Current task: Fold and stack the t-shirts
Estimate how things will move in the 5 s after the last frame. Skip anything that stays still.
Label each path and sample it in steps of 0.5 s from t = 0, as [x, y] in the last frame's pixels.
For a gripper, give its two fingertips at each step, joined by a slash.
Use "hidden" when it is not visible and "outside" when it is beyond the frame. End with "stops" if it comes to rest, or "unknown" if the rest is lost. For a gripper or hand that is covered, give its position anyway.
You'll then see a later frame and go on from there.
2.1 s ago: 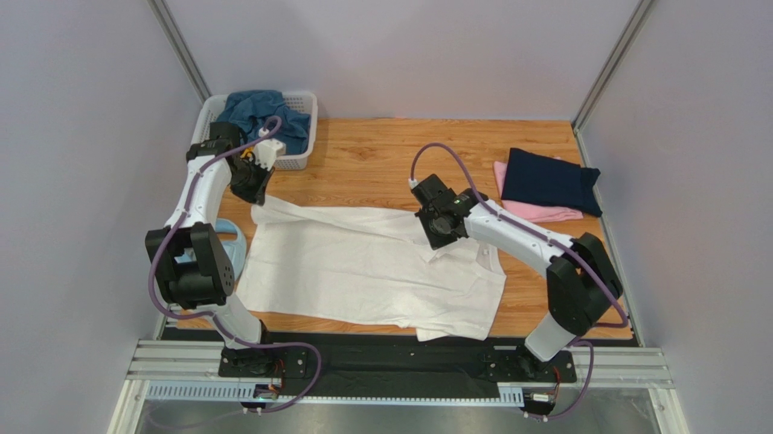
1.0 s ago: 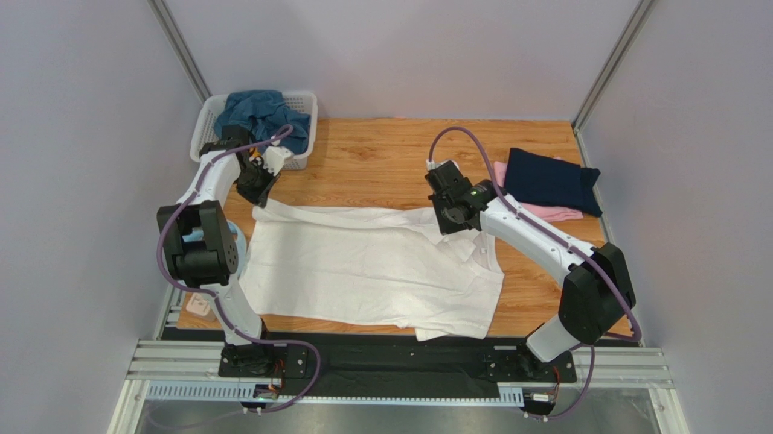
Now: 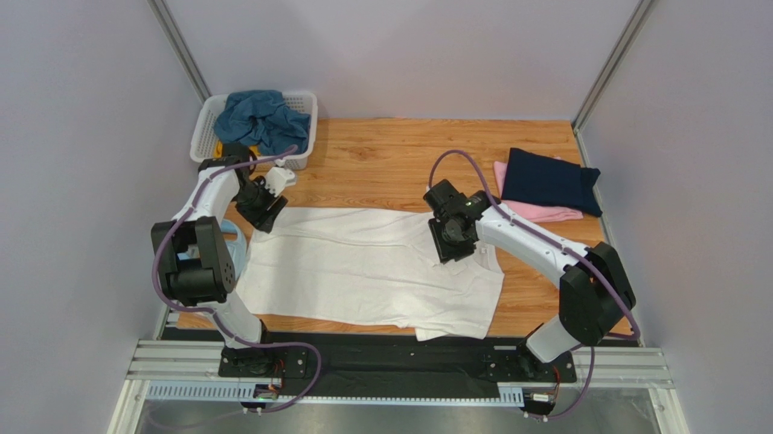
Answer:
robot's left gripper: [259, 220]/[271, 231] [289, 198]/[301, 210] [295, 215]/[307, 226] [285, 251]/[297, 262] [297, 198]/[310, 209] [297, 239]/[308, 249] [295, 234]/[307, 244] [294, 227]/[306, 238] stops
robot's right gripper: [445, 261]/[455, 259] [458, 239]/[464, 239] [473, 226]/[477, 227] [475, 221]/[478, 221] [473, 221]/[480, 222] [470, 234]/[480, 236] [452, 263]/[469, 259] [460, 255]/[473, 245] [450, 259]/[462, 249] [448, 251]/[449, 250] [459, 258]/[459, 258]

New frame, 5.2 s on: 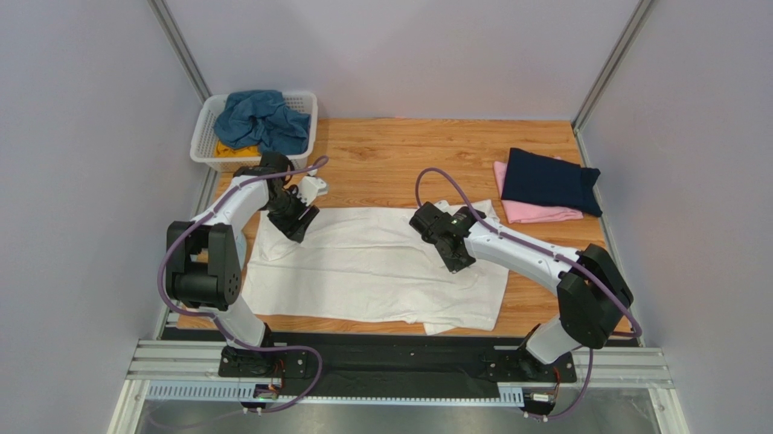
robot's left gripper: [290, 229]/[302, 241] [290, 229]/[302, 241] [290, 229]/[302, 241] [290, 228]/[302, 241] [284, 225]/[297, 237] [279, 219]/[293, 229] [271, 220]/[285, 229] [263, 221]/[278, 229] [263, 221]/[278, 229] [262, 221]/[277, 229] [280, 213]/[294, 225]
robot's right gripper: [466, 264]/[466, 264] [477, 265]/[477, 265] [468, 284]/[469, 284] [458, 256]/[472, 251] [463, 223]/[473, 225] [456, 222]/[464, 224] [458, 226]/[465, 228] [463, 221]/[470, 223] [484, 216]/[491, 219] [462, 192]/[469, 196] [439, 222]/[446, 225]

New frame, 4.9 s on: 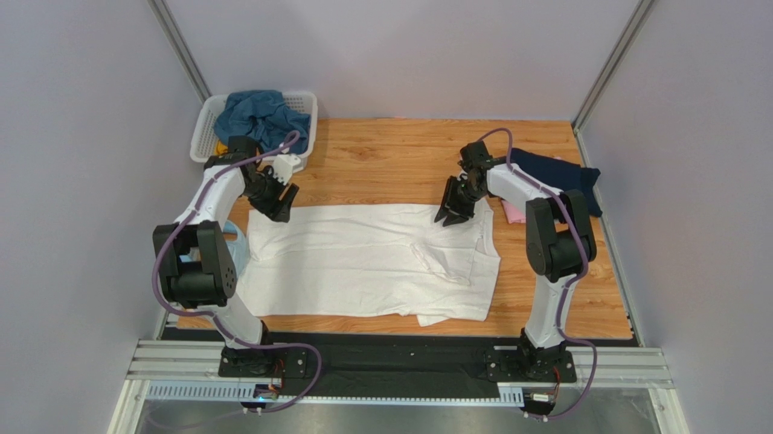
robot's left gripper: [275, 209]/[289, 221] [285, 225]/[299, 235] [283, 220]/[296, 232] [279, 218]/[294, 230] [278, 219]/[293, 232] stops
robot's right gripper: [437, 220]/[444, 223] [444, 209]/[451, 212] [459, 202]/[468, 204] [425, 246]/[433, 241] [433, 255]/[438, 250] [439, 256]/[444, 252] [436, 252]/[439, 249] [440, 247]/[443, 245] [437, 243]/[438, 242] [437, 244]/[437, 244] [429, 252]/[429, 252]

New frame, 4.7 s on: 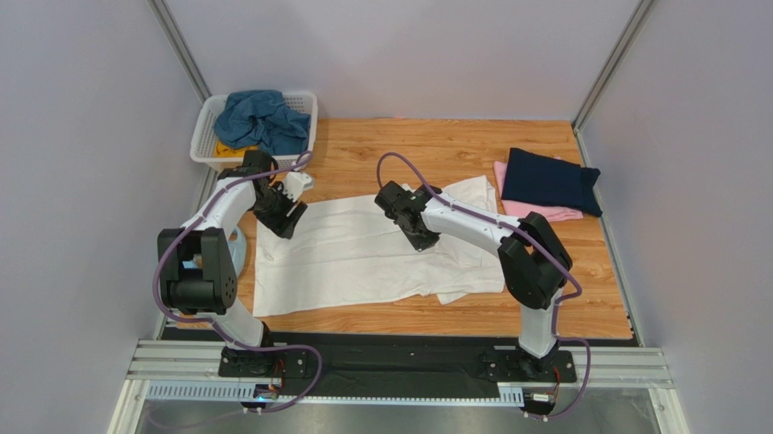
robot's left gripper: [277, 224]/[292, 237] [276, 224]/[291, 237] [275, 225]/[290, 238] [274, 221]/[289, 233] [275, 220]/[290, 231] [282, 221]/[297, 231] [276, 220]/[297, 233] [267, 196]/[290, 208] [267, 188]/[290, 200] [278, 226]/[299, 242] [277, 229]/[298, 243]
robot's right gripper: [432, 244]/[432, 244] [427, 267]/[438, 259] [459, 186]/[471, 188] [459, 186]/[469, 190] [473, 182]/[484, 185] [464, 172]/[476, 178] [449, 217]/[460, 222] [435, 206]/[447, 211] [440, 213]/[451, 218] stops

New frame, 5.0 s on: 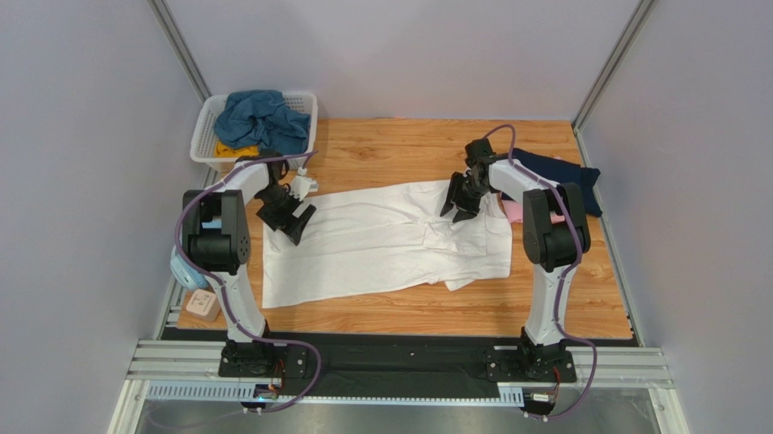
robot's left gripper: [277, 230]/[298, 243] [271, 210]/[293, 222] [257, 203]/[283, 221] [270, 278]/[291, 294] [266, 276]/[289, 292] [260, 271]/[286, 284] [256, 271]/[283, 284] [255, 272]/[282, 286] stops
robot's right gripper: [444, 214]/[455, 219] [441, 213]/[452, 218] [434, 196]/[455, 196] [447, 274]/[464, 266] [440, 283]/[455, 275] [439, 291]/[453, 284] [434, 292]/[446, 286] [427, 291]/[438, 285] [426, 292]/[435, 286] [428, 290]/[428, 290] [438, 288]/[438, 288]

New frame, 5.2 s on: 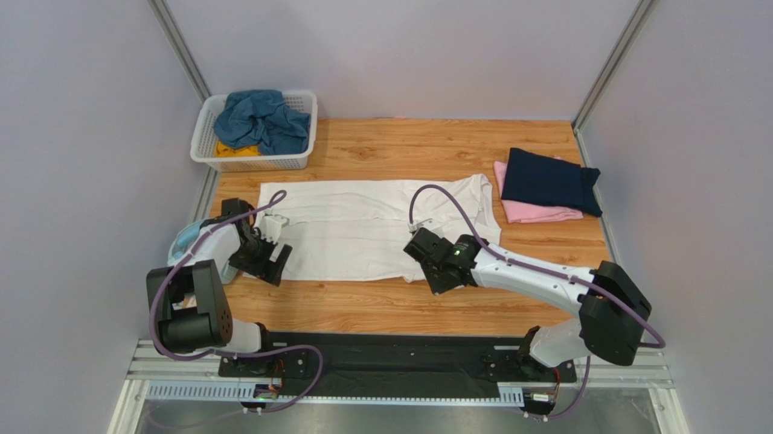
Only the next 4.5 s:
robot's left gripper: [253, 272]/[279, 284] [252, 272]/[278, 284] [251, 271]/[277, 284] [251, 262]/[278, 274] [248, 269]/[274, 282] [248, 273]/[273, 286] [262, 280]/[262, 280] [267, 279]/[267, 279] [267, 278]/[267, 278] [263, 258]/[263, 258]
robot's right gripper: [440, 285]/[440, 285] [447, 299]/[447, 299] [461, 299]/[461, 299] [485, 277]/[485, 277] [494, 268]/[494, 268] [497, 269]/[497, 269] [497, 270]/[497, 270] [495, 272]/[495, 272] [491, 282]/[491, 282] [491, 272]/[491, 272]

